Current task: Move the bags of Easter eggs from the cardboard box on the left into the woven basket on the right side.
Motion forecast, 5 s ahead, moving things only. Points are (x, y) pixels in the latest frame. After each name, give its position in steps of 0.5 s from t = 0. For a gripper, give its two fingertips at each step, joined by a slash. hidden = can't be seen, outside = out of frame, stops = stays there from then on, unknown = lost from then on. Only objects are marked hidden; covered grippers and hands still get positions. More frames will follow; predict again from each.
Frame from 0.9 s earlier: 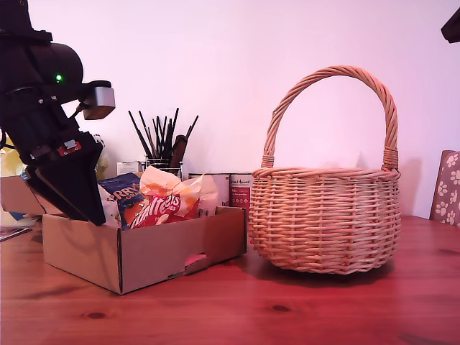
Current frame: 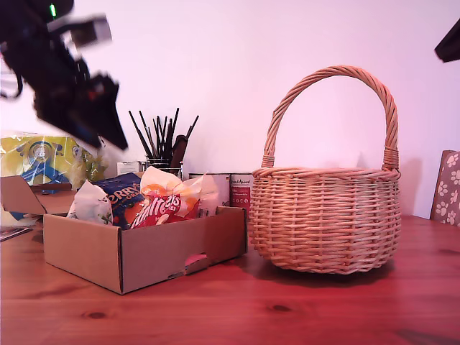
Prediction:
white bag of Easter eggs: (92, 212) (92, 212) (88, 213) (73, 212) (95, 132) (116, 110) (220, 60) (303, 86) hidden hidden hidden
blue Terry's bag: (123, 204) (123, 204) (123, 204) (116, 206) (152, 178) (109, 203) stops
red and cream Maltesers bag: (164, 206) (164, 206) (162, 206) (155, 207) (149, 203) (155, 206) stops
cardboard box: (138, 239) (138, 239) (137, 239) (130, 241) (126, 241) stops
robot's left gripper: (99, 145)/(124, 146) (92, 182)/(128, 182) (79, 232)/(118, 234) (85, 237)/(95, 238) (110, 147)/(119, 145) (134, 120)/(142, 116) (235, 58)/(242, 52) (312, 78)/(321, 75) (314, 100)/(347, 93) (280, 79)/(288, 76) (164, 116)/(164, 116)
robot's right gripper: (435, 61)/(436, 61) (421, 71)/(422, 71) (420, 73)/(421, 73) (420, 73)/(421, 73) (420, 73)/(421, 73) (420, 73)/(421, 73) (427, 65)/(428, 66) outside outside outside outside

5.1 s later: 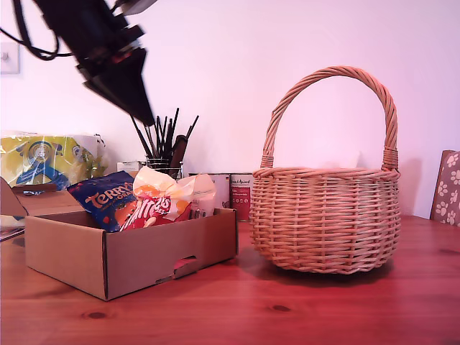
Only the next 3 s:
red and cream Maltesers bag: (155, 206) (155, 206) (155, 206) (155, 206) (156, 208) (152, 212) (148, 216)
robot's left gripper: (151, 122)/(151, 122) (140, 106)/(158, 109) (144, 146)/(163, 152) (145, 187)/(161, 187) (153, 204)/(169, 200) (151, 233)/(168, 232) (154, 235)/(159, 234)

